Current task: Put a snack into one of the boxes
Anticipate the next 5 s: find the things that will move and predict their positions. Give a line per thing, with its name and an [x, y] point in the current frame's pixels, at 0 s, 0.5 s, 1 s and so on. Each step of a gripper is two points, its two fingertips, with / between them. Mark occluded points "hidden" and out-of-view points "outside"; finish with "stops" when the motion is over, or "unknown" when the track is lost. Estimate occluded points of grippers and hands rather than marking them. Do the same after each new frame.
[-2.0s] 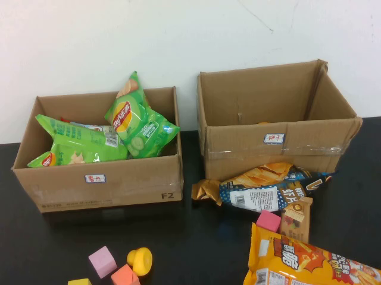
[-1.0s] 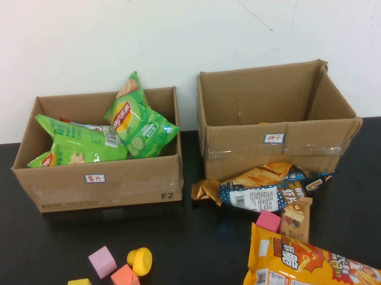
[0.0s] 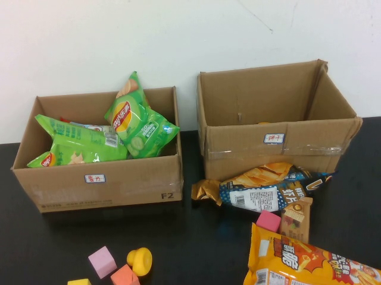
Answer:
orange snack bag: [312, 275] [312, 275] [312, 275] [312, 275] [312, 275] [312, 275] [311, 277] [307, 280] [282, 254] [276, 264] [273, 263]
robot's left gripper: outside outside outside [21, 191]/[21, 191] [11, 183]/[11, 183] [11, 182]/[11, 182] [11, 182]/[11, 182] [11, 181]/[11, 181] [12, 180]/[13, 180] [15, 182]/[15, 182] [15, 182]/[16, 182]
robot's right gripper: outside outside outside outside [304, 281]/[307, 244] outside/[282, 276] outside/[279, 278] outside [265, 227]/[265, 227] outside/[268, 254] outside/[257, 265]

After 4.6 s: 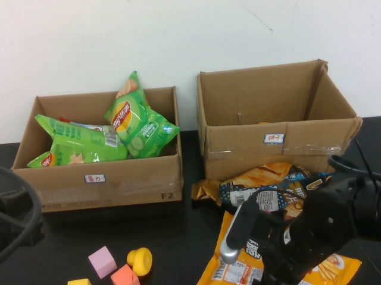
orange snack bag: [276, 268] [272, 262] [270, 260] [270, 272] [262, 219] [208, 179] [154, 139] [122, 115] stops
robot's left gripper: [15, 182]/[15, 182] [15, 182]/[16, 182] [15, 182]/[16, 182] [16, 183]/[16, 183] [15, 182]/[15, 182] outside outside outside outside [45, 222]/[45, 222] [66, 210]/[66, 210]
robot's right gripper: outside/[267, 259] outside/[252, 260] [245, 283]/[245, 273] [249, 263]/[249, 262] [238, 209]/[238, 208] [144, 62]/[144, 62] [116, 94]/[122, 79] [106, 93]/[119, 63] [228, 34]/[228, 33] [313, 115]/[313, 114] [353, 203]/[353, 203]

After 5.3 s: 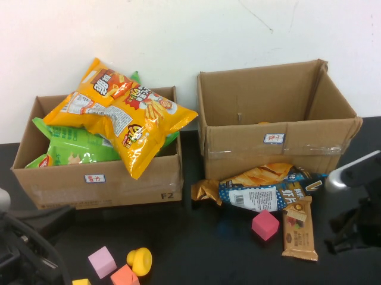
tan biscuit packet: [298, 229] [298, 229] [298, 229] [300, 230] [304, 224] [298, 162] [291, 99] [283, 76] [273, 111] [267, 133] [267, 133]
robot's left gripper: [57, 201]/[57, 201] [61, 203]/[61, 203] [61, 203]/[61, 203] [65, 207]/[65, 207] [66, 207]/[66, 207] [67, 206]/[67, 206] [66, 204]/[66, 204] [55, 196]/[55, 196] outside outside outside
robot's right gripper: [333, 222]/[341, 217] [293, 230]/[320, 227] [280, 221]/[305, 216] [280, 229]/[304, 221] [304, 259]/[323, 247] [315, 252]/[335, 239] [307, 59]/[334, 42] [281, 95]/[308, 83] [329, 12]/[330, 11] outside outside

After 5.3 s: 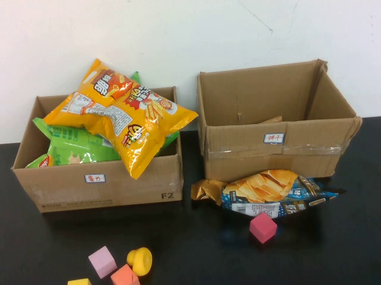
robot's left gripper: outside [2, 247]/[2, 247] outside outside outside stops

